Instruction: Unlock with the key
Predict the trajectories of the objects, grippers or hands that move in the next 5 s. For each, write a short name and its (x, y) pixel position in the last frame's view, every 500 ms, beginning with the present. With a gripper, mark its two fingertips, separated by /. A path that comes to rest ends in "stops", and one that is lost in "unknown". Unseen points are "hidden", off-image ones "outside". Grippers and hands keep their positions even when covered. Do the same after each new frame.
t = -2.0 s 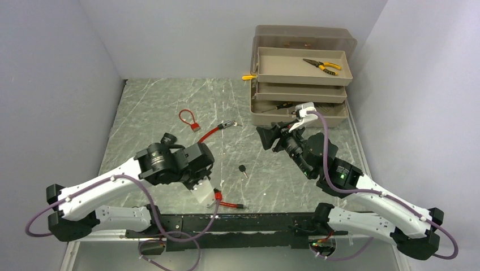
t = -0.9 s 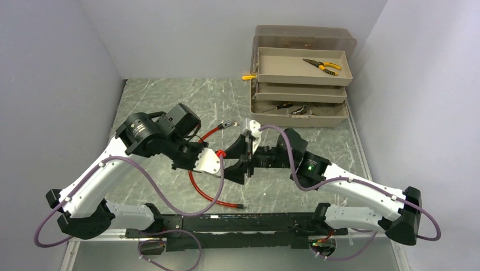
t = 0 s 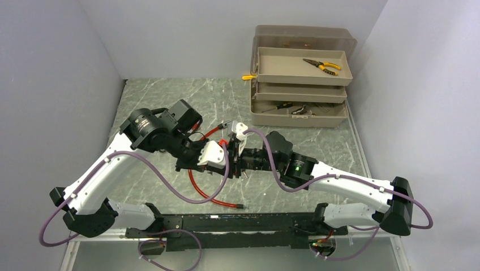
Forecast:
small silver keys: hidden hidden hidden (218, 169) (228, 154) (234, 149) (239, 143) (244, 138) stops
robot's left gripper: (203, 172)/(203, 172) (203, 170)/(203, 170) (204, 166)/(203, 169) (200, 141)/(199, 168) (183, 121)/(190, 142) (182, 105)/(181, 124) (196, 107)/(187, 123) (200, 116)/(188, 129) (201, 123)/(197, 128) (204, 122)/(202, 125) (196, 109)/(195, 115)
robot's right gripper: (206, 167)/(208, 162) (205, 169)/(206, 167) (206, 166)/(206, 166) (217, 164)/(217, 163) (231, 149)/(231, 149) (237, 144)/(237, 144) (242, 138)/(242, 138) (246, 135)/(246, 134) (244, 136)/(244, 136) (245, 133)/(245, 133) (245, 130)/(245, 130)

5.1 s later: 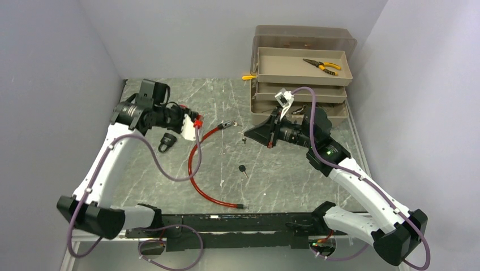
red cable padlock: (189, 121) (192, 129) (195, 134) (198, 139) (198, 138) (194, 128) (191, 120) (189, 119) (187, 119) stops
small silver keys: (244, 138) (242, 142) (244, 144) (246, 145) (245, 144) (238, 142) (230, 142) (218, 148) (215, 143) (212, 139) (210, 139)
robot's left gripper: (197, 117)/(195, 123) (201, 137)/(199, 144) (203, 140)/(202, 147) (203, 145)/(202, 151) (206, 142)/(205, 148) (208, 125)/(208, 131) (202, 123)/(202, 129) (200, 123)/(200, 127) stops
robot's right gripper: (245, 132)/(245, 132) (243, 136)/(243, 136) (247, 138)/(247, 138) (248, 138)/(248, 138) (247, 140)/(247, 140) (242, 133)/(242, 133) (228, 138)/(228, 138) (217, 142)/(218, 142) (216, 139)/(216, 139) (212, 133)/(212, 133) (210, 134)/(210, 134)

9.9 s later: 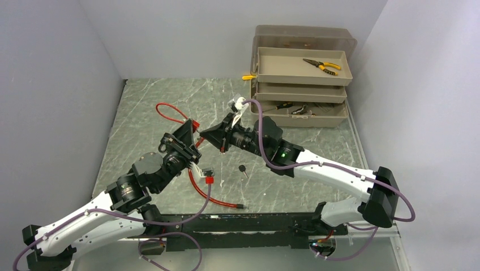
red cable padlock: (178, 118) (176, 118) (175, 118) (185, 121) hidden hidden hidden (200, 177) stops
small silver keys: (200, 136) (197, 137) (195, 137) (206, 138) (239, 141) (258, 148) (253, 153) (245, 156) (238, 157) (234, 156) (231, 155)
robot's left gripper: (192, 123)/(191, 126) (189, 122)/(188, 125) (187, 123)/(187, 127) (194, 124)/(194, 128) (211, 157)/(209, 162) (209, 173)/(207, 181) (213, 148)/(213, 171) (228, 145)/(227, 159) (232, 146)/(229, 161) (231, 152)/(231, 154) (229, 154)/(229, 154)
robot's right gripper: (200, 134)/(200, 133) (194, 134)/(194, 134) (194, 134)/(194, 134) (202, 135)/(202, 135) (256, 126)/(256, 126) (258, 143)/(258, 143) (254, 148)/(254, 148) (243, 152)/(244, 152) (236, 152)/(236, 152) (233, 151)/(233, 151) (231, 152)/(233, 149)

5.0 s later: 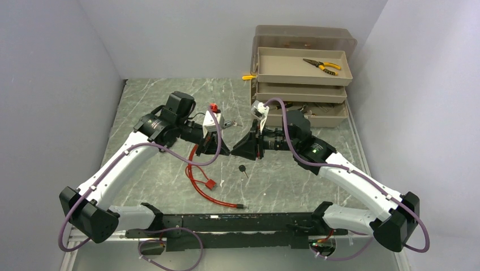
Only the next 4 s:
small silver keys: (231, 155) (231, 154) (231, 155) (231, 156) (233, 157) (239, 160) (245, 164) (247, 161) (249, 160)
robot's left gripper: (229, 154)/(229, 154) (229, 154)/(229, 154) (229, 153)/(229, 153) (229, 153)/(229, 153) (228, 145)/(226, 159) (210, 166)/(203, 189) (213, 169)/(202, 186) (214, 174)/(203, 189) (212, 179)/(206, 187)
robot's right gripper: (231, 152)/(233, 148) (231, 151)/(232, 147) (230, 152)/(230, 152) (231, 154)/(232, 153) (234, 152)/(234, 151) (243, 158)/(243, 158) (245, 159)/(245, 159) (247, 157)/(247, 156) (248, 155)/(248, 155)

